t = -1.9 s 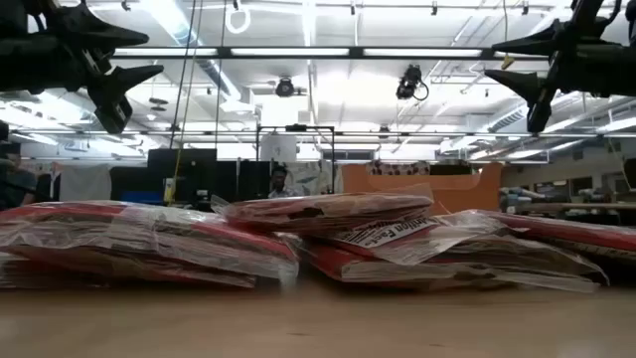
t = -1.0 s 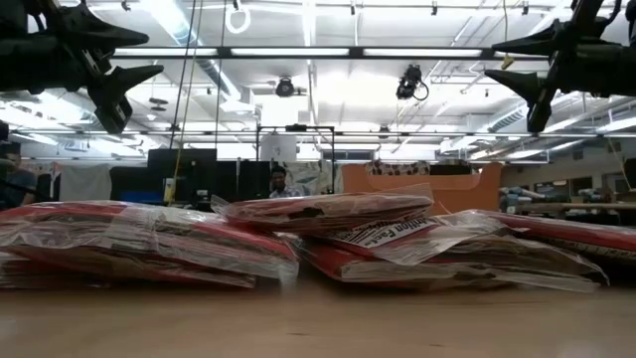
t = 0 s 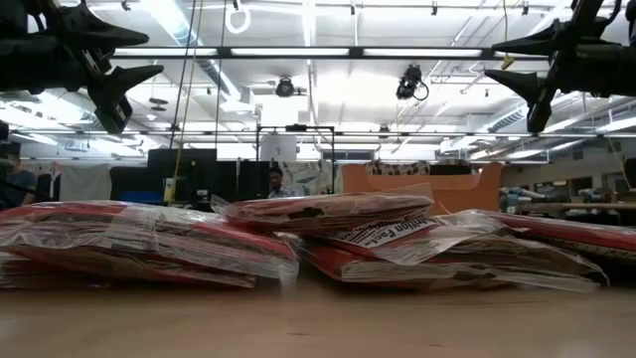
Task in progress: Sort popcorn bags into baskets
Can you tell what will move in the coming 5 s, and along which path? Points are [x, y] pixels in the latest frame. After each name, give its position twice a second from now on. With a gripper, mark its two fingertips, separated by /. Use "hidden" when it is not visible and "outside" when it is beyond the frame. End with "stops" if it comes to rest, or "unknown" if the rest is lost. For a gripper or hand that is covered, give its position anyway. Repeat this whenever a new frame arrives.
red popcorn bag: [326, 212] [326, 212] [326, 212] [326, 212] [326, 212] [326, 212] [327, 211] [329, 209] [332, 207] [359, 149] [382, 113]
red popcorn bag: [147, 236] [147, 236] [147, 236] [147, 236] [147, 236] [147, 236] [149, 235] [157, 233] [165, 231] [172, 235] [174, 237]
red popcorn bag: [124, 261] [124, 261] [124, 261] [124, 261] [124, 261] [124, 261] [125, 260] [129, 259] [132, 257] [136, 259] [137, 260]
robot's left gripper: [162, 70]/[151, 42] [162, 66]/[150, 37] [158, 65]/[145, 35] [178, 44]/[160, 13] [167, 81]/[134, 46] [248, 144]/[214, 147] [297, 167]/[253, 211] [315, 175]/[279, 215] [319, 217]/[286, 248] [312, 161]/[310, 163] [346, 109]/[346, 109]

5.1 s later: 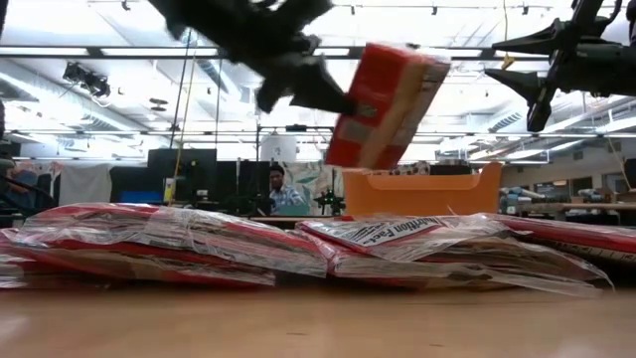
red popcorn bag: [386, 107] [409, 121] hidden hidden hidden hidden hidden hidden hidden hidden hidden
red popcorn bag: [174, 237] [174, 237] [174, 237] [174, 237] [174, 237] [174, 237] [174, 237] [174, 237] [187, 239] [233, 155] [343, 88]
red popcorn bag: [422, 265] [422, 265] [422, 265] [422, 265] [422, 265] [422, 265] [422, 265] [422, 265] [431, 263] stops
robot's left gripper: [359, 108]/[359, 108] [395, 117]/[395, 117] [414, 144]/[415, 144] [404, 163]/[410, 169] [444, 133]/[440, 142] [299, 179]/[283, 185] [174, 166]/[137, 178] [181, 199]/[137, 220] [184, 225]/[150, 241] [187, 154]/[186, 154] [299, 88]/[299, 88]

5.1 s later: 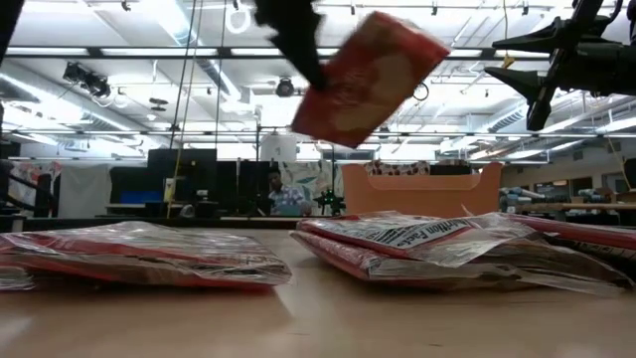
red popcorn bag: [368, 80] [396, 87] [394, 142] hidden hidden hidden hidden hidden hidden hidden hidden
red popcorn bag: [144, 257] [144, 257] [144, 257] [144, 257] [144, 257] [148, 258] [158, 260] [185, 260] [243, 255] [268, 169] [364, 89]
robot's left gripper: [325, 90]/[325, 90] [374, 98]/[374, 98] [379, 151]/[381, 150] [416, 125]/[422, 124] [379, 141]/[371, 141] [171, 172]/[129, 174] [121, 220]/[74, 234] [162, 245]/[120, 264] [169, 260]/[167, 262] [203, 148]/[202, 148] [310, 90]/[310, 90]

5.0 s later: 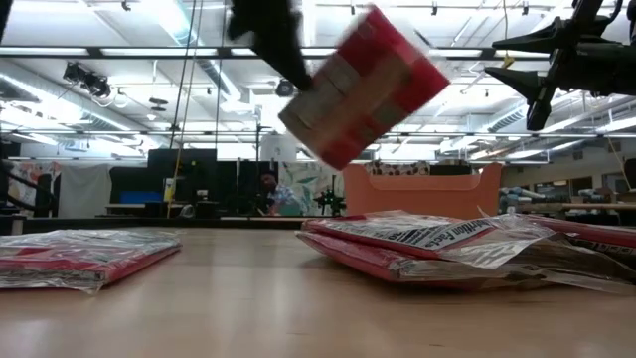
red popcorn bag: [364, 89] [396, 96] [397, 97] hidden hidden hidden hidden hidden hidden hidden hidden
red popcorn bag: [464, 243] [464, 243] [464, 243] [464, 243] [464, 243] [464, 243] [464, 243] [464, 242] [462, 241] [433, 211] [405, 143]
red popcorn bag: [445, 263] [445, 263] [445, 263] [445, 263] [445, 263] [445, 263] [445, 263] [443, 263] [432, 264] [421, 261] [419, 260]
robot's left gripper: [310, 90]/[310, 90] [374, 98]/[374, 98] [372, 114]/[372, 114] [372, 144]/[377, 143] [412, 118]/[418, 119] [386, 128]/[382, 133] [368, 176]/[336, 201] [370, 208]/[333, 235] [363, 239]/[342, 255] [342, 188]/[341, 189] [366, 92]/[366, 93]

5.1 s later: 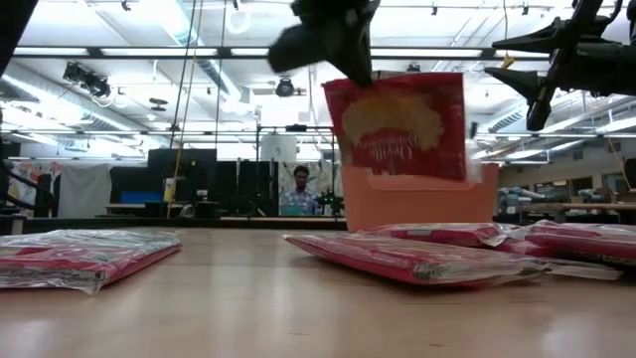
red popcorn bag: [399, 127] [399, 127] [402, 150] [404, 174] hidden hidden hidden hidden hidden hidden hidden
red popcorn bag: [440, 237] [440, 237] [440, 237] [440, 237] [440, 237] [440, 237] [440, 237] [438, 234] [435, 230] [433, 212] [427, 151]
robot's left gripper: [368, 84]/[368, 84] [379, 97]/[379, 98] [399, 109]/[399, 109] [386, 131]/[386, 132] [398, 145]/[403, 147] [414, 146]/[413, 149] [416, 205]/[404, 223] [415, 225]/[402, 245] [406, 240]/[402, 247] [399, 208]/[398, 211] [399, 135]/[398, 137]

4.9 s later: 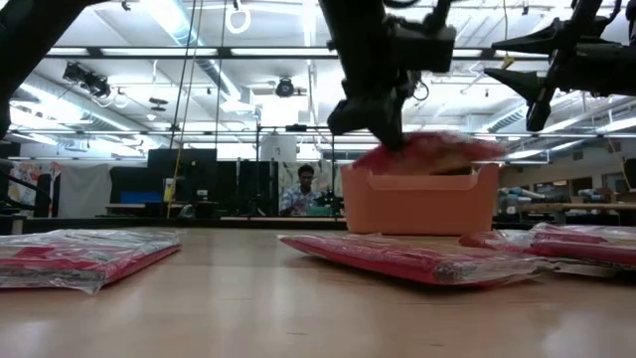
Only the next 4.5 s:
red popcorn bag: [429, 155] [419, 134] hidden hidden hidden hidden hidden hidden hidden hidden
red popcorn bag: [419, 260] [419, 260] [419, 260] [419, 260] [419, 260] [419, 260] [414, 248] [403, 209] [392, 165] [386, 138]
robot's left gripper: [399, 148]/[398, 150] [399, 131]/[400, 132] [384, 152]/[389, 155] [429, 146]/[430, 147] [358, 168]/[343, 172] [331, 227]/[300, 252] [329, 245]/[321, 255] [336, 147]/[335, 148] [364, 124]/[364, 125] [369, 143]/[370, 144]

